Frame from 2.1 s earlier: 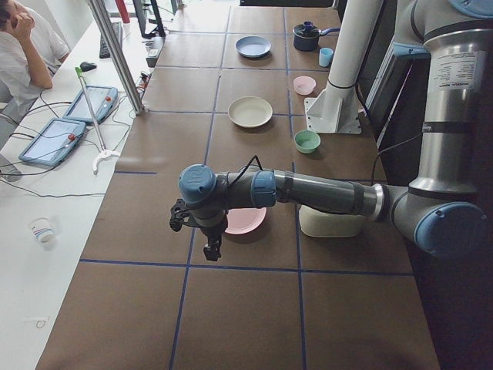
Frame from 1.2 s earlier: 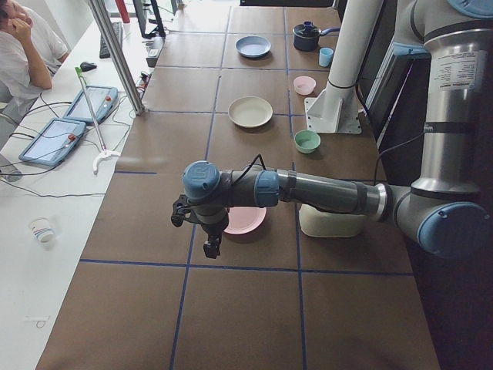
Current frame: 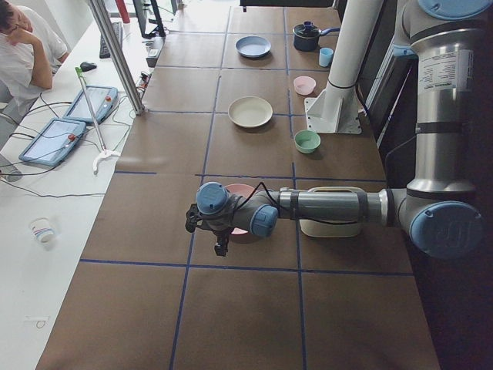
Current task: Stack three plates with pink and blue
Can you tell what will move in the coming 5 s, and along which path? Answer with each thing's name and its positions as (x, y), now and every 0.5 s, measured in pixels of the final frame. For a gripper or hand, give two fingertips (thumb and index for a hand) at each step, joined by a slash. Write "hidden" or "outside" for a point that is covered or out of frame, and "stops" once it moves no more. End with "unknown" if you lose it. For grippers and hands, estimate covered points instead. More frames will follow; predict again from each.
pink plate: (240, 209) (240, 209) (237, 201) (232, 176) (239, 143) (246, 111) (249, 106) (250, 110) stops
robot's left gripper: (226, 250)/(231, 225) (231, 244)/(234, 222) (233, 233)/(234, 225) (220, 191)/(220, 190) (229, 133)/(229, 132) (241, 121)/(241, 120) (244, 125)/(245, 120) (237, 127)/(241, 111) (233, 126)/(237, 109) (234, 124)/(239, 107) (234, 122)/(239, 105)
robot's right gripper: (242, 13)/(243, 7) (242, 16)/(242, 9) (242, 17)/(243, 11) (242, 17)/(242, 11) (242, 17)/(242, 11) (242, 17)/(242, 11) (242, 17)/(242, 11) (243, 31)/(243, 25) (247, 39)/(247, 34) (249, 41)/(249, 39) (244, 41)/(244, 41)

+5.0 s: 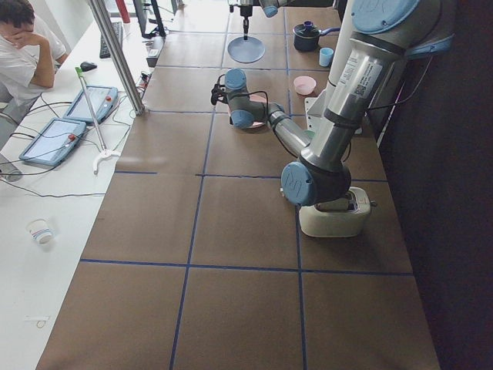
blue plate: (246, 49) (249, 75) (252, 96) (253, 108) stops
person's hand: (16, 35)/(8, 38) (18, 33)/(12, 37) (18, 30)/(13, 34) (13, 26)/(7, 28) (6, 26)/(1, 27) (5, 27)/(1, 23) (7, 27)/(2, 24) (10, 27)/(3, 25) stops
robot's left gripper: (234, 122)/(239, 105) (235, 120)/(239, 103) (228, 117)/(233, 99) (226, 116)/(231, 97) (221, 124)/(225, 106) (199, 172)/(207, 154) (190, 226)/(203, 205) (200, 248)/(210, 223) (210, 252)/(220, 227) (215, 255)/(223, 229) (216, 256)/(222, 230)
robot's right gripper: (244, 41)/(244, 41) (240, 66)/(240, 66) (252, 87)/(252, 87) (253, 90)/(253, 90) (233, 65)/(237, 63) (228, 34)/(229, 30) (232, 13)/(231, 7) (235, 7)/(234, 2) (239, 5)/outside (241, 5)/outside (243, 4)/outside

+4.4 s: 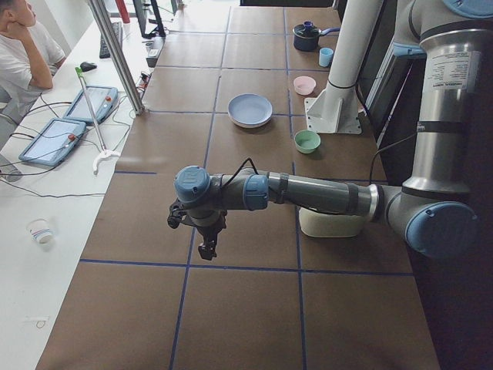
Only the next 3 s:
robot's left gripper: (214, 255)/(223, 229) (216, 256)/(223, 230) (218, 254)/(222, 228) (217, 257)/(226, 231) (221, 258)/(230, 231) (225, 260)/(231, 233) (227, 262)/(231, 234)

